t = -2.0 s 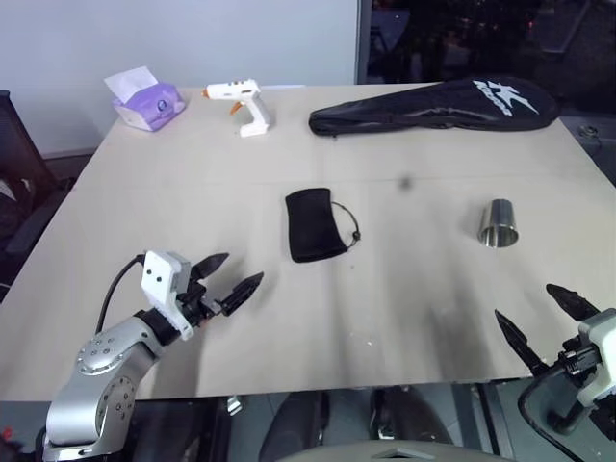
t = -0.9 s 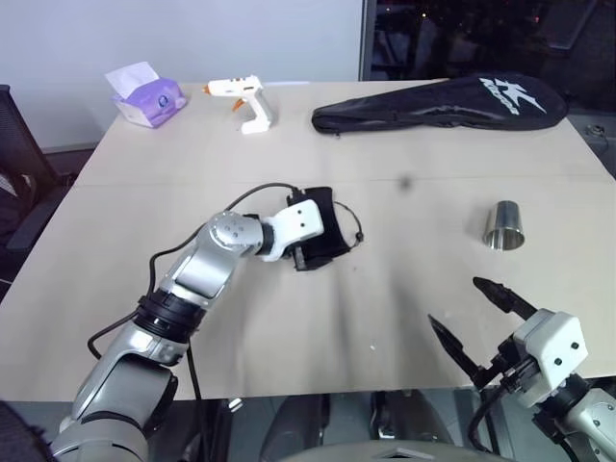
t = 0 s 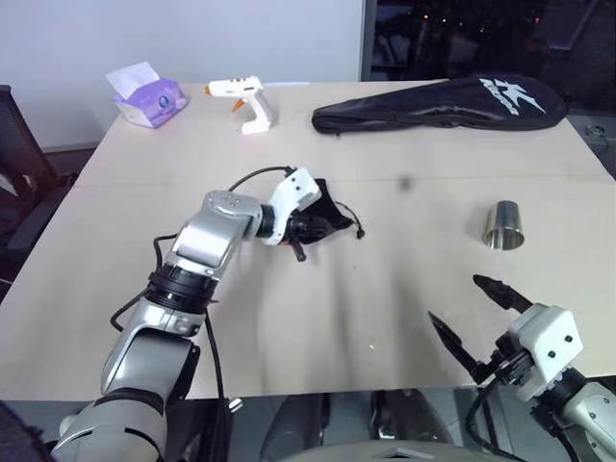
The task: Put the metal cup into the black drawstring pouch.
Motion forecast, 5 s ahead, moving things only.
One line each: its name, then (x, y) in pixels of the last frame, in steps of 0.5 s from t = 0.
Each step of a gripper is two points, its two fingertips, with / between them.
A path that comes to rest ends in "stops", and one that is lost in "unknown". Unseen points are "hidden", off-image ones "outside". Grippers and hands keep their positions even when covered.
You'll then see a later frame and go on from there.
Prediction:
black drawstring pouch: (319, 214) (319, 218) (319, 219) (323, 223) (322, 220) (328, 218) (332, 219) (329, 218) (328, 211) (332, 203) (338, 200)
left gripper: (333, 223)/(334, 230) (336, 230)/(339, 237) (331, 232)/(334, 240) (331, 237)/(334, 244) (330, 238)/(332, 244) (342, 229)/(343, 236) (346, 230)/(347, 237) (341, 223)/(344, 241) (344, 209)/(346, 237) (346, 204)/(346, 214) (356, 201)/(356, 207)
right gripper: (428, 310)/(473, 276) (423, 310)/(468, 275) (423, 314)/(467, 279) (423, 314)/(468, 279) (422, 314)/(466, 280) (426, 309)/(471, 275) (448, 271)/(496, 244) (426, 286)/(469, 255) (420, 287)/(463, 256) (474, 261)/(520, 244) (494, 232)/(515, 219)

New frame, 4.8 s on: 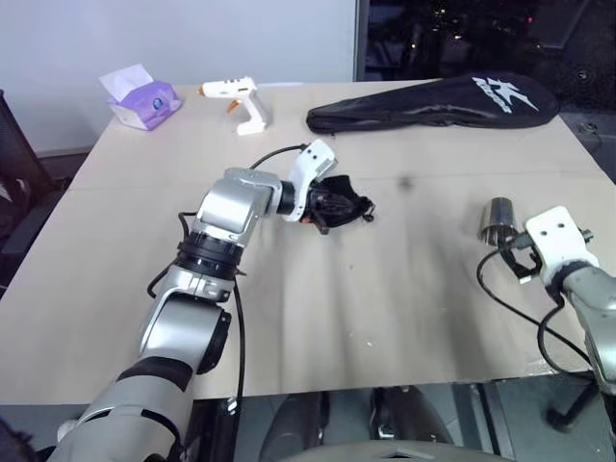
black drawstring pouch: (336, 201) (342, 199) (346, 200) (342, 201) (348, 184) (348, 170) (348, 165) (335, 179) (339, 184) (342, 187) (345, 190)
metal cup: (500, 224) (481, 212) (408, 219) (381, 234) hidden hidden hidden hidden hidden (356, 198) (359, 201)
left gripper: (352, 203)/(352, 209) (362, 198)/(362, 204) (373, 200)/(373, 206) (370, 208)/(370, 214) (376, 209)/(375, 215) (383, 199)/(383, 204) (382, 196)/(382, 202) (382, 181)/(382, 187) (370, 173)/(370, 179) (366, 169)/(366, 175) (370, 174)/(370, 180)
right gripper: (499, 238)/(526, 226) (487, 222)/(498, 209) (416, 229)/(424, 214) (388, 239)/(394, 225) (376, 223)/(382, 211) (367, 204)/(374, 195) (365, 205)/(372, 193) (357, 203)/(365, 193) (363, 214)/(381, 203) (367, 215)/(381, 207) (367, 207)/(372, 202)

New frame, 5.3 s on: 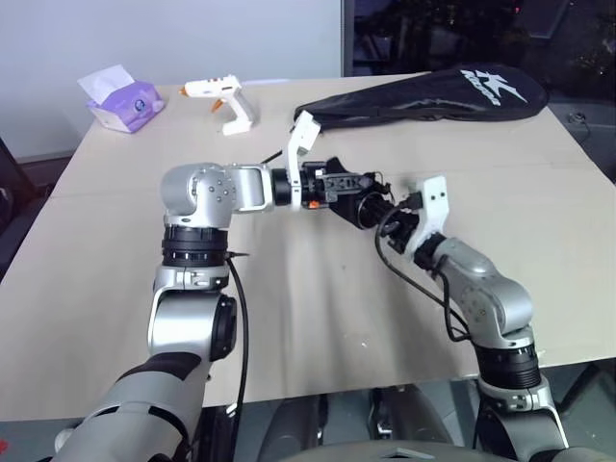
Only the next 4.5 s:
black drawstring pouch: (347, 193) (345, 200) (339, 198) (338, 197) (340, 198) (349, 206) (374, 222) (383, 227) (379, 222) (305, 190)
metal cup: (361, 203) (354, 205) (345, 203) (341, 202) (342, 205) (340, 206) hidden hidden hidden hidden
left gripper: (372, 178)/(372, 184) (366, 181)/(366, 186) (353, 177)/(353, 183) (347, 173)/(347, 179) (345, 175)/(345, 181) (362, 177)/(363, 188) (409, 176)/(413, 197) (425, 194)/(425, 202) (408, 218)/(407, 223) (323, 178)/(322, 184)
right gripper: (366, 205)/(371, 200) (363, 214)/(374, 206) (362, 220)/(381, 207) (371, 220)/(388, 203) (370, 209)/(377, 195) (384, 191)/(389, 186) (411, 168)/(415, 162) (440, 163)/(445, 157) (524, 147)/(527, 141) (448, 123)/(450, 117)

